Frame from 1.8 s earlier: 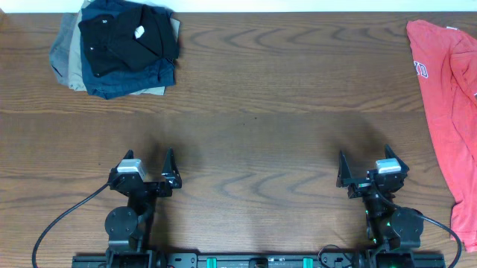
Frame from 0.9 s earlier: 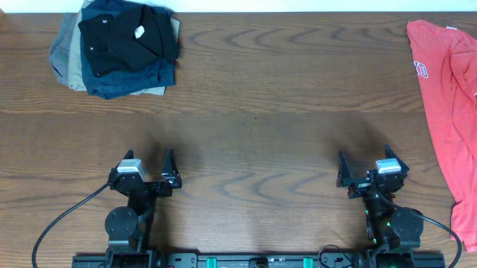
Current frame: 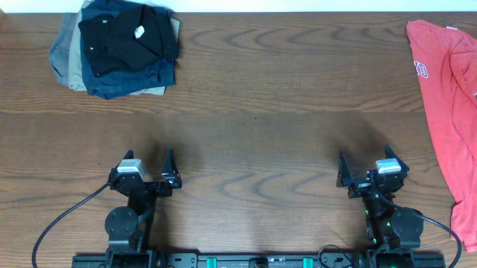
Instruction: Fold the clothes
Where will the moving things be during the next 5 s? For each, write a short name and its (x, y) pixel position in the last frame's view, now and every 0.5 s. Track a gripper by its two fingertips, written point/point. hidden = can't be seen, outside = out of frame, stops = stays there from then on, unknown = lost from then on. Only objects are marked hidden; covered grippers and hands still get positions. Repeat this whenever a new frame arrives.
robot's right gripper: (342, 152)/(383, 146) (342, 152)/(383, 146) (342, 152)/(383, 146) (342, 152)/(383, 146) (314, 172)/(333, 155) (320, 171)/(339, 146) (345, 87)/(385, 85) (406, 66)/(450, 70) (434, 94)/(473, 102) (429, 101)/(465, 109) (419, 104)/(447, 112)

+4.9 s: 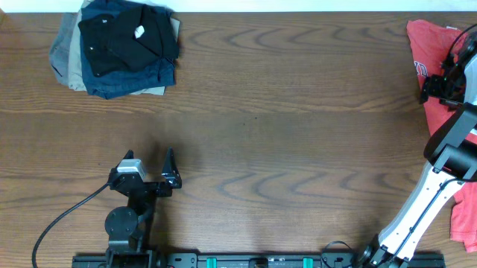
red T-shirt: (456, 119) (447, 118) (439, 118) (377, 117) (303, 122) (285, 135) (275, 147) (269, 155) (267, 159) stops
robot's right gripper: (422, 102)/(449, 110) (428, 110)/(432, 111) (415, 104)/(415, 104) (314, 95)/(314, 95) (250, 142)/(250, 142) (238, 155)/(238, 155) (241, 168)/(241, 168) (230, 175)/(239, 170) (271, 131)/(309, 122) (366, 95)/(407, 105) (385, 94)/(422, 112)

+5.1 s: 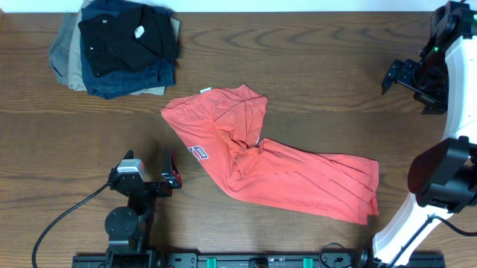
robot's left gripper: (133, 154)/(169, 152) (157, 153)/(187, 158) (159, 119)/(194, 121) (204, 109)/(236, 112) (207, 127)/(237, 124) (209, 125)/(239, 121) (211, 124)/(238, 119) (208, 128)/(234, 122) (209, 127)/(232, 122) (221, 127)/(231, 125) (222, 127)/(223, 127)

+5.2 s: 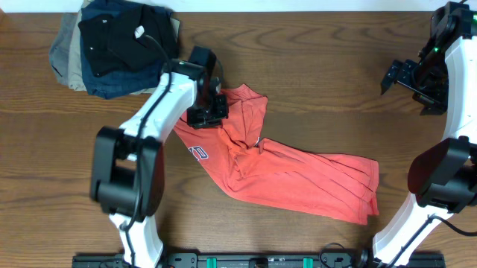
red T-shirt: (267, 159) (270, 161) (259, 169) (239, 180) (223, 189) (216, 192) stops
robot's left gripper: (220, 125)/(221, 124) (198, 132)/(199, 132) (168, 153)/(169, 153) (153, 168)/(154, 168) (111, 176)/(112, 175) (98, 176)/(99, 175) (97, 180)/(98, 180) stops
robot's right gripper: (383, 94)/(420, 113) (383, 94)/(420, 113) (383, 94)/(420, 113) (368, 92)/(398, 114) (332, 115)/(368, 131) (299, 172)/(326, 177) (309, 180)/(333, 184) (309, 192)/(324, 194) (303, 193)/(319, 196) (299, 193)/(312, 195) (301, 195)/(310, 197)

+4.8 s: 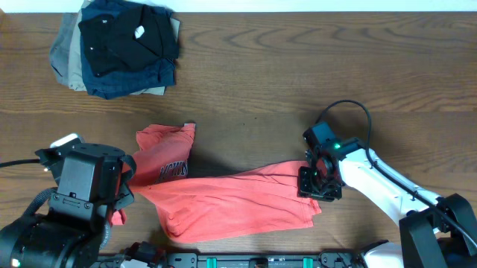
red T-shirt: (216, 192) (216, 192) (216, 192) (216, 192) (217, 192) (223, 187) (221, 189) (217, 191) (216, 176) (213, 163) (237, 140)
robot's left gripper: (96, 181)/(98, 180) (96, 181)/(98, 180) (96, 181)/(98, 180) (97, 180)/(99, 179) (97, 180)/(99, 179) (101, 173)/(102, 173) (51, 183)/(52, 183) (7, 183)/(9, 183) outside outside (38, 68)/(40, 67)
robot's right gripper: (299, 195)/(312, 197) (301, 195)/(310, 197) (303, 195)/(310, 196) (308, 195)/(308, 195) (318, 185)/(318, 185) (335, 156)/(335, 156) (421, 136)/(421, 136) (458, 132)/(458, 132) (460, 119)/(460, 119) (471, 113)/(471, 113) (467, 94)/(467, 94)

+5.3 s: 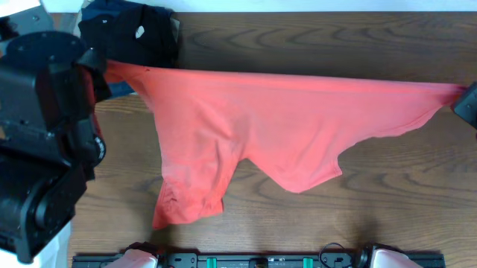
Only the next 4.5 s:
red T-shirt: (257, 124) (255, 140) (272, 144) (265, 143) (230, 153) (259, 132) (262, 129) (233, 146) (275, 125) (269, 136)
robot's left gripper: (42, 61)/(44, 60) (79, 88)/(80, 88) (137, 86)/(138, 86) (89, 103)/(91, 103) (25, 143)/(27, 142) (77, 64)/(78, 64) (47, 83)/(48, 83) outside (129, 7)/(131, 7) (148, 31)/(186, 32)
robot's right gripper: outside (466, 102)/(466, 102) (463, 103)/(463, 103) (459, 104)/(459, 104) (465, 106)/(465, 106) (473, 76)/(473, 76) (470, 90)/(470, 90) (476, 109)/(476, 109) outside (421, 75)/(456, 98)

